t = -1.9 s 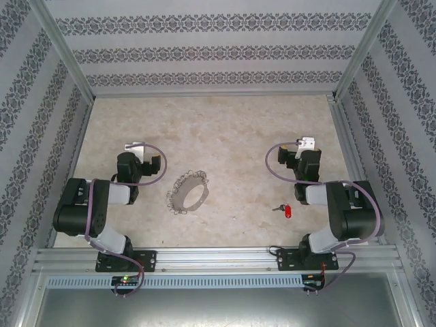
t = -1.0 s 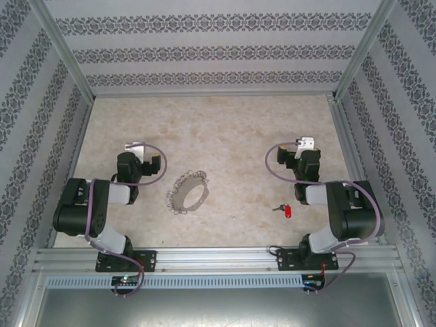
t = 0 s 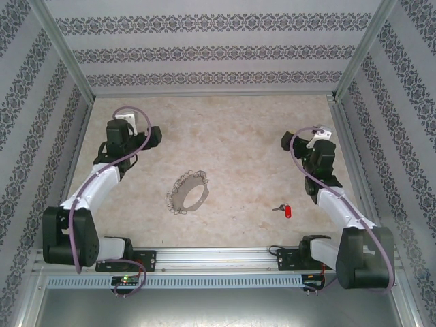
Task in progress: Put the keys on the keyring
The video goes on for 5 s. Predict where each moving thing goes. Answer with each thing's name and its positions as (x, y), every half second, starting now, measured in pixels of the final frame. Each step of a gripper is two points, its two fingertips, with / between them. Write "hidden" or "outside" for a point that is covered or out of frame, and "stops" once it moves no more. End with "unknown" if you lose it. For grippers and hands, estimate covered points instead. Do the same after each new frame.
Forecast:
robot's left gripper: (135, 134)/(157, 130) (184, 175)/(201, 179) (196, 187)/(203, 190) (203, 180)/(209, 183) (203, 181)/(208, 184) (203, 181)/(208, 183) (200, 182)/(205, 184) (198, 181)/(205, 185) (195, 175)/(201, 178) (196, 176)/(202, 179) (198, 183)/(202, 185)
robot's right gripper: (289, 133)/(310, 140) (252, 159)/(268, 163) (247, 163)/(261, 168) stops

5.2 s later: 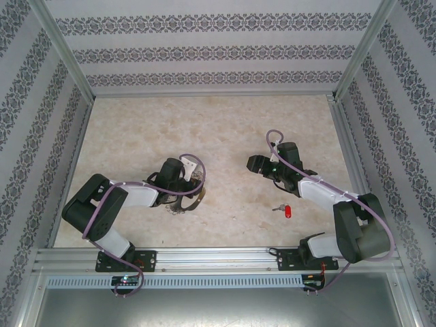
metal keyring plate with small rings: (185, 193) (185, 193) (185, 193) (185, 193) (186, 192) (187, 192) (189, 192) (193, 193) (194, 192) stops
robot's left gripper: (198, 182)/(202, 184) (199, 178)/(203, 181) (199, 179)/(203, 181) (200, 181)/(203, 183) (200, 181)/(203, 183) (201, 181)/(201, 181) (204, 180)/(204, 180) (213, 185)/(213, 186) (212, 184)/(212, 184) (211, 179)/(211, 179) (214, 179)/(214, 180)
robot's right gripper: (249, 163)/(261, 167) (249, 163)/(261, 168) (249, 163)/(261, 167) (249, 163)/(261, 167) (249, 163)/(261, 168) (247, 163)/(265, 169) (249, 162)/(267, 167) (249, 165)/(263, 169) (262, 172)/(278, 179) (284, 189)/(293, 196) (283, 197)/(290, 204)

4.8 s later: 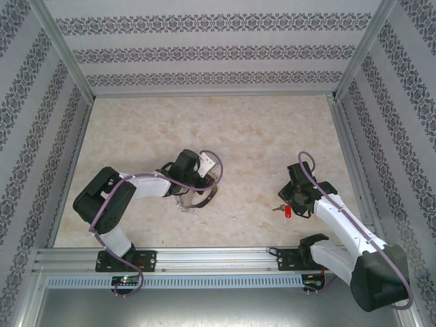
key with red tag: (284, 211) (284, 211) (284, 210) (282, 208) (278, 200) (258, 178) (239, 174) (232, 174) (235, 180) (233, 185) (227, 186)
robot's left gripper: (213, 180)/(213, 180) (215, 180)/(215, 180) (215, 179)/(215, 180) (215, 180)/(215, 180) (215, 180)/(215, 180) (218, 183)/(219, 183) (221, 184)/(221, 184) stops
robot's right gripper: (284, 195)/(292, 202) (281, 197)/(288, 205) (281, 201)/(288, 208) (284, 203)/(286, 205) (282, 198)/(283, 199) (260, 177)/(261, 177) (244, 170)/(244, 170) (234, 171)/(234, 171) (238, 179)/(238, 179) (236, 184)/(236, 184) (228, 184)/(229, 184)

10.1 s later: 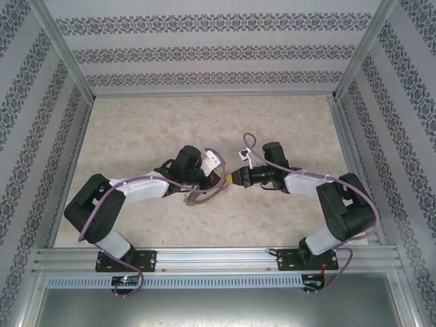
metal keyring plate with small rings: (204, 188) (206, 188) (207, 189) (208, 188) (209, 188) (212, 186) (216, 184) (210, 184) stops
key with red tag: (225, 187) (227, 187) (228, 186) (229, 185) (229, 184) (232, 182) (236, 180) (227, 178) (223, 176) stops
robot's left gripper: (222, 178)/(223, 180) (219, 173)/(221, 176) (226, 176)/(227, 180) (226, 177)/(227, 180) (227, 179)/(228, 180) (217, 167)/(218, 169) (216, 166)/(217, 169) (219, 168)/(220, 171) (220, 166)/(221, 169) (221, 162)/(222, 166) (219, 158)/(220, 162)
robot's right gripper: (227, 178)/(227, 178) (228, 176)/(228, 176) (229, 178)/(229, 178) (230, 177)/(230, 177) (229, 177)/(229, 176) (231, 174)/(231, 174) (236, 172)/(236, 172) (223, 168)/(224, 168) stops

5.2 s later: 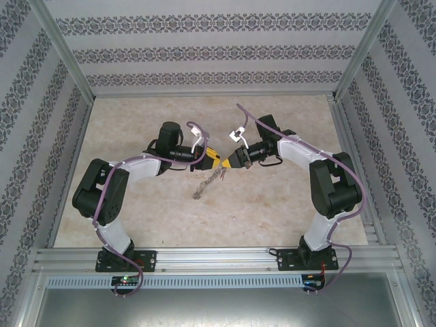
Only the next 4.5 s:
metal keyring plate with small rings: (208, 181) (209, 181) (209, 181) (215, 186) (217, 187) (216, 185) (215, 184) (212, 180) (209, 178) (203, 176)
key with red tag: (223, 174) (223, 173) (224, 174) (227, 184) (228, 186) (228, 185) (228, 183) (225, 181) (226, 183) (225, 179)
robot's left gripper: (219, 158)/(220, 161) (219, 162)/(219, 166) (219, 163)/(219, 167) (220, 165)/(220, 167) (217, 162)/(218, 165) (204, 146)/(208, 151) (198, 141)/(206, 147) (197, 141)/(211, 150) (206, 153)/(219, 162) (193, 161)/(212, 169)
robot's right gripper: (223, 165)/(223, 165) (223, 164)/(223, 163) (223, 164)/(223, 164) (223, 164)/(223, 164) (229, 166)/(232, 166) (233, 179)/(240, 180) (236, 183)/(237, 183) (230, 171)/(230, 171) (231, 173)/(232, 173) (223, 173)/(224, 173)

